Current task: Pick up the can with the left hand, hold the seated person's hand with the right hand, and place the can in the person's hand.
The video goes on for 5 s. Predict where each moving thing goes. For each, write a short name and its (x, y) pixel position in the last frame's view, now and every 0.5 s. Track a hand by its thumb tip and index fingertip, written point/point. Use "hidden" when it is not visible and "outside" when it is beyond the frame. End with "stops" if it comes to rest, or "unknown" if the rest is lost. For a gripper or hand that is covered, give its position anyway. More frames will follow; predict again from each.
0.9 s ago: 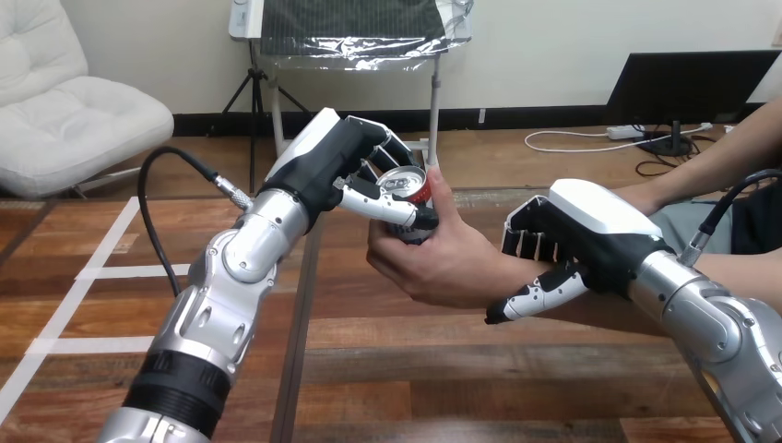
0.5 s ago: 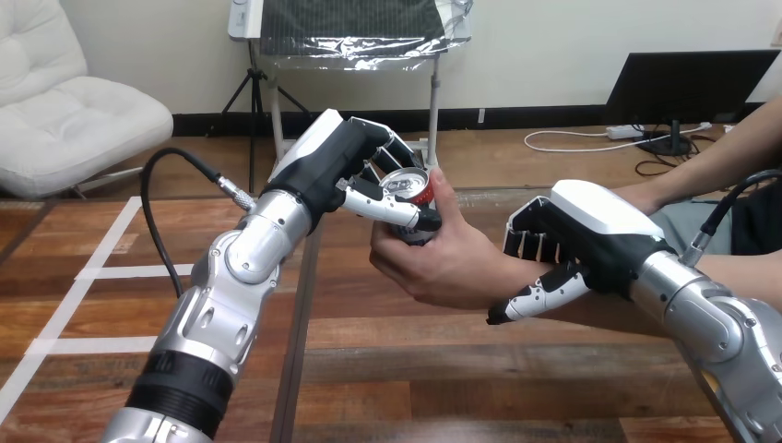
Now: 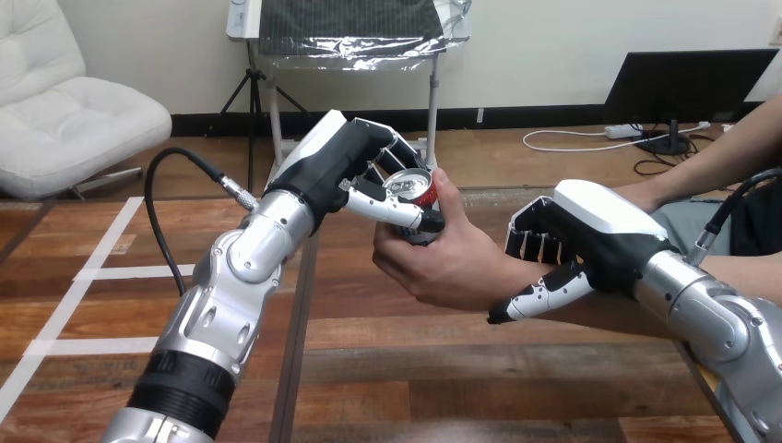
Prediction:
red and white Bavaria can: (414, 209) (414, 205) (413, 200) (412, 200) (411, 204) (411, 209) (411, 213) (413, 218) (419, 221) (426, 223) (430, 225)
left robot hand: (442, 223)/(422, 164) (453, 209)/(432, 161) (463, 195)/(443, 157) (452, 186)/(424, 156) (429, 176)/(402, 150) (412, 177)/(383, 146) (390, 171)/(360, 135) (349, 147)/(334, 120) (303, 120)/(300, 99) (252, 108)/(259, 78) (191, 137)/(225, 78)
right robot hand: (490, 318)/(511, 255) (483, 308)/(509, 252) (477, 298)/(507, 249) (477, 290)/(506, 247) (480, 282)/(494, 231) (490, 257)/(480, 199) (507, 235)/(481, 177) (528, 224)/(490, 166) (550, 227)/(494, 161) (576, 234)/(496, 154) (620, 237)/(505, 132)
human hand on the left: (439, 169)/(384, 220) (439, 164)/(383, 218) (439, 160)/(383, 216) (438, 160)/(382, 215) (436, 163)/(380, 215) (434, 166)/(381, 217) (435, 170)/(382, 220) (437, 174)/(384, 224) (443, 178)/(390, 226) (451, 182)/(397, 228) (456, 184)/(401, 229)

